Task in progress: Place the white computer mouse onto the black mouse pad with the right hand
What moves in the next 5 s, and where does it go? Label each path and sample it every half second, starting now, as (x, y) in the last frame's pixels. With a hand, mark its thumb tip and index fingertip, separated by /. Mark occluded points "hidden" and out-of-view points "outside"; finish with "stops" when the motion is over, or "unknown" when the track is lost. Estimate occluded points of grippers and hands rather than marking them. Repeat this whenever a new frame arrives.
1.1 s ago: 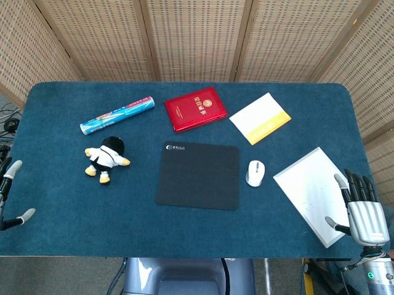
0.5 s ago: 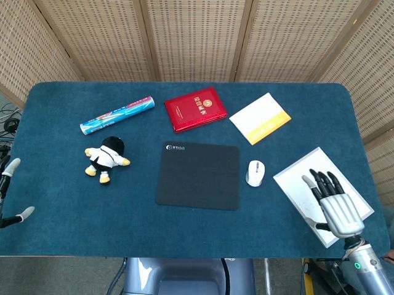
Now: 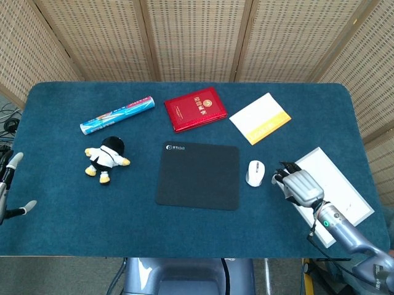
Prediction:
white computer mouse: (255, 173) (255, 173) (254, 172) (247, 168) (247, 168) (247, 168) (247, 168) (239, 164) (205, 172) (195, 176) (195, 176)
right robot hand: (286, 197)/(273, 183) (282, 196)/(270, 183) (269, 196)/(258, 184) (253, 188)/(243, 172) (250, 184)/(237, 153) (256, 181)/(237, 152) (253, 180)/(236, 160) (248, 177)/(230, 159) (212, 182)/(195, 172) (199, 187)/(181, 185) (200, 187)/(183, 183)

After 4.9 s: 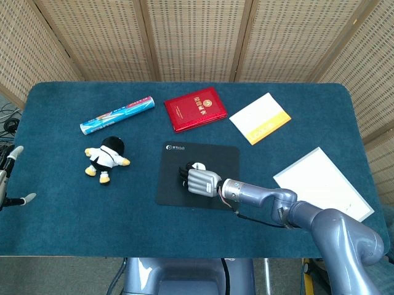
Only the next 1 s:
right robot hand: (199, 187)/(183, 184) (202, 187)/(183, 175) (268, 177)/(243, 146)

